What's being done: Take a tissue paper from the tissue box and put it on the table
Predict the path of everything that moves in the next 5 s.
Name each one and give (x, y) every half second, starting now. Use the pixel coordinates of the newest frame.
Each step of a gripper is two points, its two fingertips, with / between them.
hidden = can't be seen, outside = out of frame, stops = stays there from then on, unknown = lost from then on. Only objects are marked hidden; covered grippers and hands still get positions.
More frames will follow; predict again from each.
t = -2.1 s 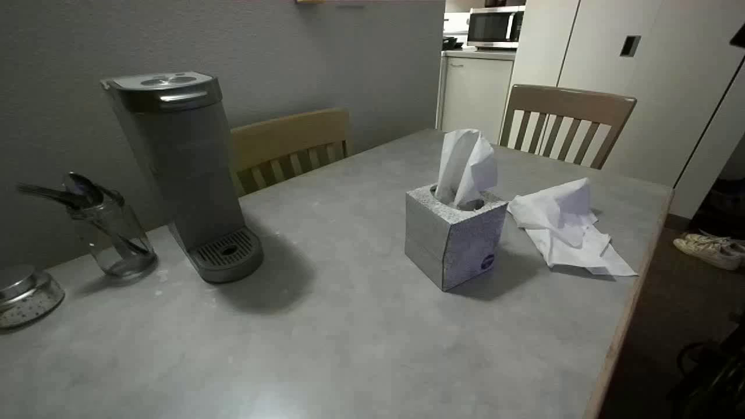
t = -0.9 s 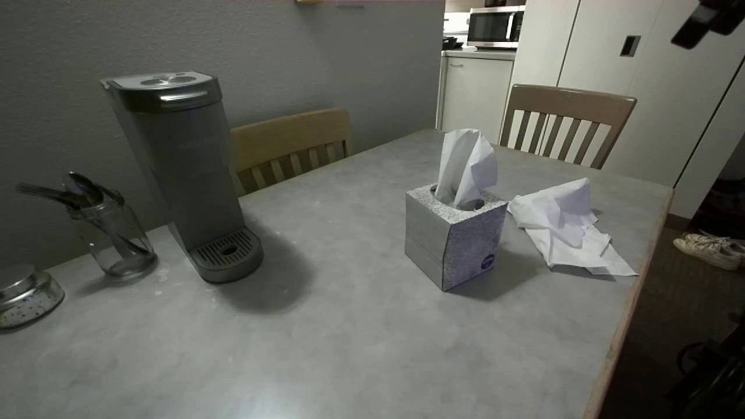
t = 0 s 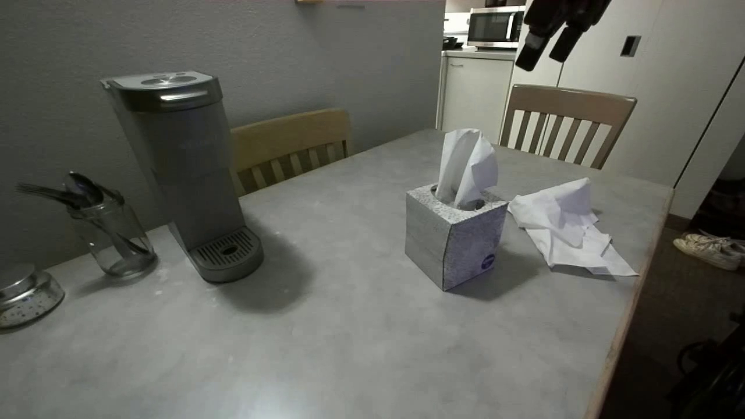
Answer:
white tissue: (467, 168) (467, 168) (467, 168) (467, 168) (467, 168) (467, 169) (467, 169) (464, 166) (462, 162) (450, 117) (456, 69)
gripper: (553, 58)/(524, 67) (548, 64)/(518, 73) (532, 85)/(504, 91) (498, 94)/(472, 101) (484, 127)/(460, 138) (486, 155)/(464, 169) (479, 165)/(468, 173) (473, 169)/(473, 169) (468, 142)/(468, 142) (462, 77)/(461, 77) (477, 34)/(477, 34)

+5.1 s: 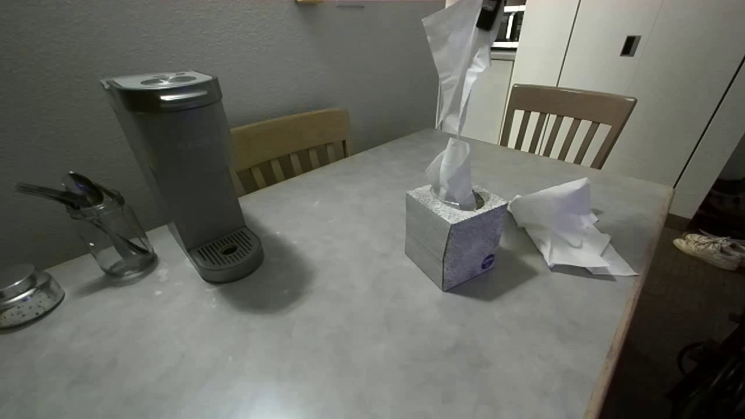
white tissue: (459, 56) (503, 58) (548, 61) (583, 132) (563, 171) (547, 197) (538, 198) (529, 200) (526, 205) stops
gripper: (485, 26)/(484, 26) (522, 6)/(522, 6) (574, 35)/(574, 35) (606, 104)/(606, 104) (580, 157)/(580, 157) (553, 182)/(553, 182) (551, 178)/(538, 182) (558, 139)/(532, 150) (554, 69)/(524, 80) (539, 27)/(508, 36) (503, 42)/(473, 44)

